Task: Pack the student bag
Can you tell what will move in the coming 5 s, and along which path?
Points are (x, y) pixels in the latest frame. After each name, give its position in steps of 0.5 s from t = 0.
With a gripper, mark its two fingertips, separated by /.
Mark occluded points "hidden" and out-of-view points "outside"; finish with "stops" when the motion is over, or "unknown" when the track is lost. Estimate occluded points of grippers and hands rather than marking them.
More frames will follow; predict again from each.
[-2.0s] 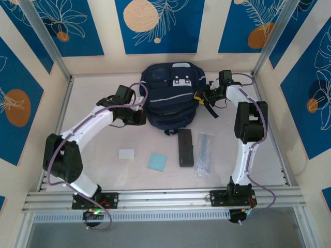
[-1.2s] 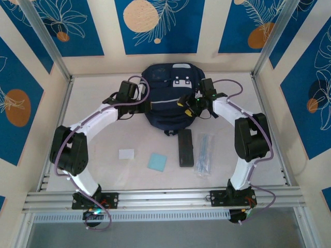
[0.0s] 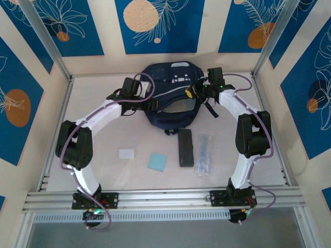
robot's left gripper: (149, 104)/(156, 104) (153, 111)/(161, 112) (156, 109)/(164, 110) (163, 110)/(163, 110) (162, 110)/(162, 110) (156, 109)/(156, 109) (159, 110)/(160, 110) (162, 109)/(162, 109) (156, 111)/(156, 111) (153, 111)/(153, 111) (164, 111)/(164, 111)
robot's right gripper: (187, 91)/(187, 91) (185, 87)/(185, 87) (185, 83)/(185, 83) (186, 82)/(186, 82) (189, 83)/(190, 83) (190, 87)/(190, 87) (190, 88)/(190, 88) (190, 88)/(190, 88) (190, 88)/(191, 89) (190, 89)/(190, 89) (196, 88)/(196, 88)

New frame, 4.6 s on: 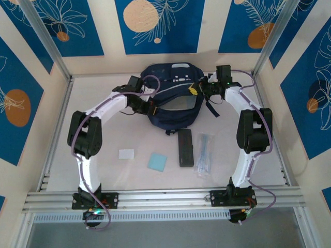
black pencil case: (186, 148) (187, 149) (189, 150) (190, 151) (190, 151) (190, 151) (190, 151) (190, 151) (190, 151) (190, 148) (200, 137)
robot's left gripper: (153, 112)/(153, 112) (166, 112)/(166, 112) (169, 116)/(169, 116) (169, 117)/(169, 117) (162, 119)/(162, 119) (136, 104)/(137, 104) (136, 101)/(140, 101) (138, 115)/(153, 113) (141, 120)/(157, 120) (143, 111)/(158, 113) (161, 100)/(172, 107)
robot's right gripper: (191, 88)/(191, 89) (196, 87)/(196, 88) (196, 92)/(203, 105) (185, 111)/(193, 124) (186, 119)/(187, 119) (186, 119)/(186, 119) (185, 118)/(186, 120) (182, 117)/(196, 126) (181, 150)/(200, 154) (184, 152)/(194, 154) (193, 135)/(202, 141)

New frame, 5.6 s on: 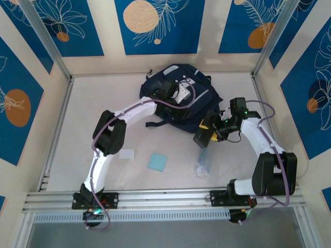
navy blue backpack: (181, 98) (181, 98) (182, 97) (177, 98) (175, 100) (175, 102) stops
black pencil case: (206, 129) (219, 128) (225, 125) (228, 120) (210, 112) (188, 103) hidden hidden hidden hidden hidden
robot's left gripper: (178, 104)/(188, 113) (187, 109)/(196, 118) (193, 111)/(193, 111) (182, 104)/(182, 104) (178, 95)/(178, 95) (177, 95)/(177, 95) (177, 95)/(177, 95) (174, 93)/(174, 93) (172, 93)/(172, 93) stops
robot's right gripper: (202, 127)/(209, 135) (214, 126)/(220, 135) (221, 122)/(227, 131) (224, 117)/(230, 126) (208, 106)/(214, 114) (184, 101)/(190, 109) (177, 100)/(183, 106) (167, 100)/(169, 103) (188, 118)/(202, 128) (196, 150)/(213, 157) (201, 153)/(208, 155)

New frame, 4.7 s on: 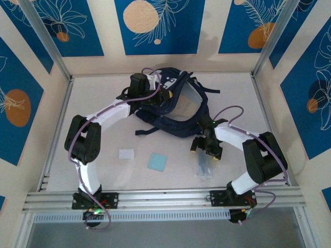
clear plastic packet of pens: (204, 157) (205, 153) (203, 134) (192, 113) hidden hidden hidden hidden hidden hidden hidden
robot's right gripper: (196, 151)/(213, 157) (204, 153)/(204, 153) (206, 142)/(206, 142) (197, 110)/(197, 110) (173, 96)/(173, 97) (161, 94)/(161, 94) (175, 91)/(180, 99) (187, 94)/(192, 101) (186, 98)/(190, 104) (173, 93)/(175, 97) (168, 98)/(168, 98)

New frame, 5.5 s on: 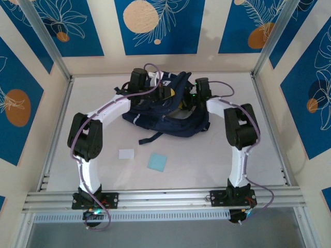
navy blue backpack: (166, 105) (166, 105) (166, 105) (167, 105) (167, 104) (169, 103) (170, 102) (170, 103) (173, 102) (174, 106) (172, 105)
robot's left gripper: (175, 94)/(175, 94) (174, 96)/(177, 94) (153, 104)/(162, 100) (146, 123)/(154, 115) (156, 117)/(156, 117) (160, 113)/(160, 112) (160, 112)/(161, 112) (158, 114)/(158, 114) (156, 106)/(158, 103) (146, 110)/(153, 104) (156, 113)/(156, 113)
robot's right gripper: (172, 96)/(175, 102) (202, 88)/(212, 101) (204, 105)/(214, 116) (181, 117)/(195, 123) (169, 123)/(183, 126) (162, 125)/(174, 128) (171, 123)/(174, 124) (178, 130)/(179, 130) (177, 125)/(177, 125) (154, 121)/(154, 121) (156, 123)/(156, 123)

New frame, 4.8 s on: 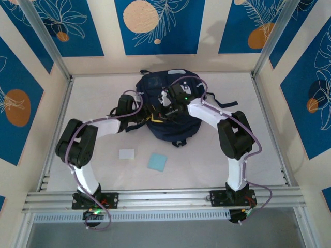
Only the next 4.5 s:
robot's right gripper: (152, 120)/(152, 120) (175, 133)/(175, 133) (176, 125)/(176, 125) (152, 121)/(156, 121) (151, 121)/(156, 121) (154, 121)/(158, 121) (154, 121)/(159, 121) (154, 122)/(160, 121) (155, 121)/(162, 120) (157, 123)/(159, 122)

